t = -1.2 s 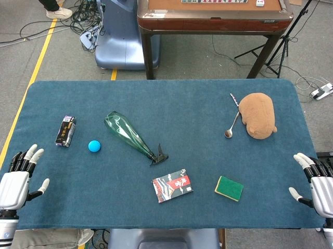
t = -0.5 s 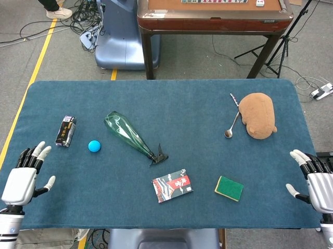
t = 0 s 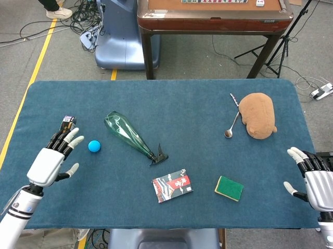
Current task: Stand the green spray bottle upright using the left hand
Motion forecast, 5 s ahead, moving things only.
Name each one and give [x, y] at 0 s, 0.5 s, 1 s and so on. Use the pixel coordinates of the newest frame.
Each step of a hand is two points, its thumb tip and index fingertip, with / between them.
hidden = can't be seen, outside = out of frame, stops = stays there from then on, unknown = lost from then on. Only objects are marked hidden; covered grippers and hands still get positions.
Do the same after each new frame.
green spray bottle: [132, 136] [132, 136] [132, 136] [132, 136] [132, 136] [131, 137] [132, 137] [136, 134] [136, 129] stops
left robot hand: [78, 164]/[83, 137] [111, 157]/[127, 137] [127, 155]/[145, 139] [132, 149]/[144, 136] [136, 149]/[146, 139] [137, 150]/[147, 140] [137, 148]/[146, 137] [135, 141]/[138, 124] [133, 134]/[127, 115] [131, 135]/[128, 112] [119, 137]/[114, 108]

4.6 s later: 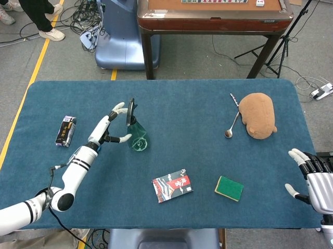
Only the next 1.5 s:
left robot hand: [131, 135]/[129, 110] [117, 138]/[111, 107] [81, 153]/[74, 122] [53, 165]/[45, 134]

